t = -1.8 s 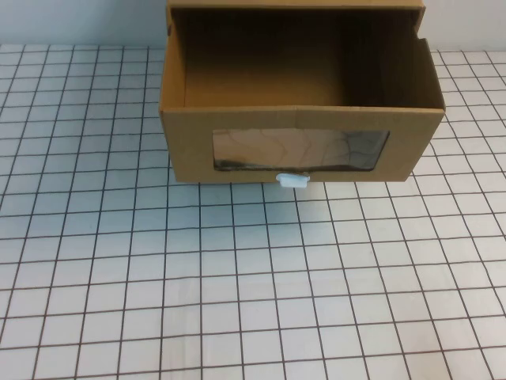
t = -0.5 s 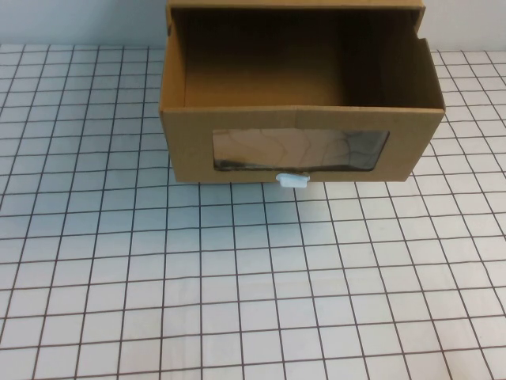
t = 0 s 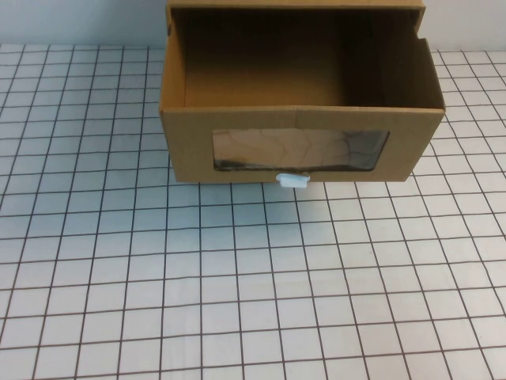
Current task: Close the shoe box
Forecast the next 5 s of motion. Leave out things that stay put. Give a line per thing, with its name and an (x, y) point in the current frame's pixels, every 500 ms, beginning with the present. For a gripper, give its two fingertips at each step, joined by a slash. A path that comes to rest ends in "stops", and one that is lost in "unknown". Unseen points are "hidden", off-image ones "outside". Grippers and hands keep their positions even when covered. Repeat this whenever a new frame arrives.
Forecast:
brown cardboard shoe box drawer with window: (299, 98) (299, 98) (299, 98) (299, 98) (299, 98) (297, 93) (294, 80) (291, 67) (290, 62) (289, 57) (289, 55)
right gripper: outside outside outside outside outside (302, 156)/(305, 168) (290, 125)/(294, 137) (278, 95)/(283, 105) (260, 51)/(264, 62) (254, 21)/(258, 33) outside

